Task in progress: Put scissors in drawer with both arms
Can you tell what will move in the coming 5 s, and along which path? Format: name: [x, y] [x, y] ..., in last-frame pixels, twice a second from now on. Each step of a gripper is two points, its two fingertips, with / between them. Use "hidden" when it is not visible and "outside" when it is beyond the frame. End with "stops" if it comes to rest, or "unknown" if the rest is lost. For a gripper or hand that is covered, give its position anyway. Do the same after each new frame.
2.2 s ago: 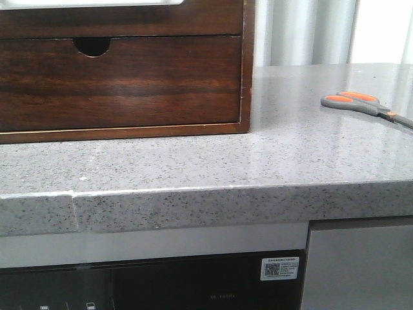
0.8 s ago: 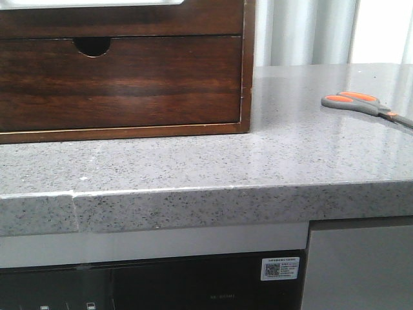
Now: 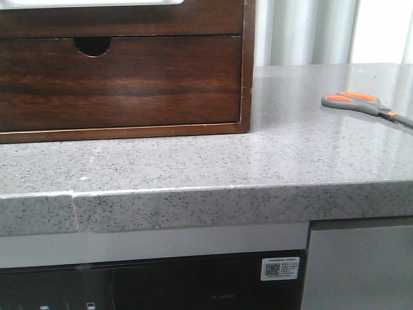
wooden drawer with white handle: [119, 18] [119, 18] [119, 18] [119, 18] [119, 18] [119, 18] [119, 18] [119, 18] [122, 18] [125, 19] [130, 20]
left gripper: outside outside outside outside outside outside [35, 5]/[37, 0] [47, 8]/[40, 0] outside outside outside

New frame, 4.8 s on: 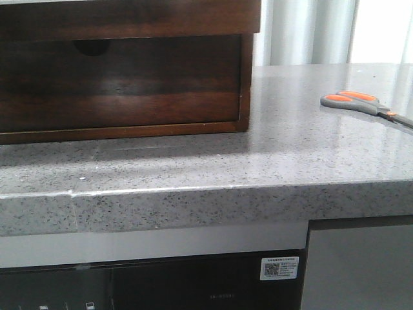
wooden drawer with white handle: [127, 19] [133, 21] [135, 24] stops
right gripper: outside outside outside outside outside outside [407, 57]/[412, 54] [368, 89]/[398, 86] [366, 116]/[394, 111] outside outside

